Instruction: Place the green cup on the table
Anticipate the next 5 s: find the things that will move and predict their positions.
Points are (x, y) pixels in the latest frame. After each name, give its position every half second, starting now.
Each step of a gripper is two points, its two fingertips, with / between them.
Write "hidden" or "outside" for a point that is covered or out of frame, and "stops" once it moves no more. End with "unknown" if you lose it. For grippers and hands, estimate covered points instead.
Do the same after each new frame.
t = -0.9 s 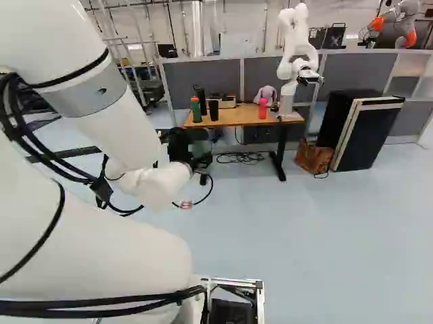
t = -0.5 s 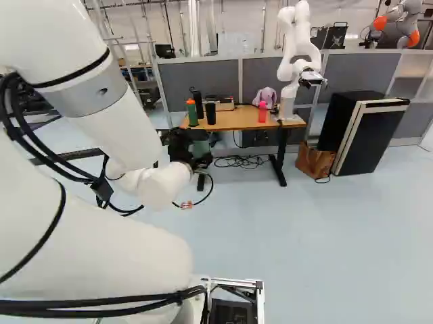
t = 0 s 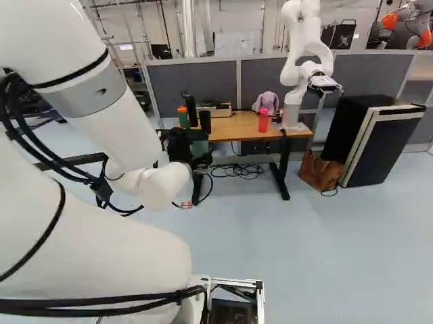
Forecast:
green cup: (199, 145) (199, 145) (201, 141) (205, 131) (209, 119) (212, 114) (215, 113) (217, 115) (219, 118) (220, 123) (221, 127)
black robot gripper: (189, 156)/(210, 156) (189, 156)/(210, 156) (191, 152)/(212, 152) (196, 142)/(215, 143) (201, 130)/(219, 131) (205, 124)/(222, 124) (208, 122)/(224, 123) (211, 123)/(226, 123) (213, 125)/(227, 126) (214, 128)/(228, 129) (214, 133)/(229, 133)

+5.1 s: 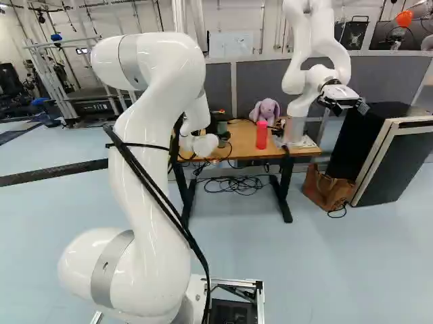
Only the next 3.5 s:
black robot gripper: (214, 134)/(229, 134) (206, 135)/(235, 136) (204, 134)/(234, 134) (200, 135)/(232, 136) (195, 138)/(229, 139) (192, 140)/(228, 140) (187, 141)/(226, 142) (182, 143)/(224, 144)

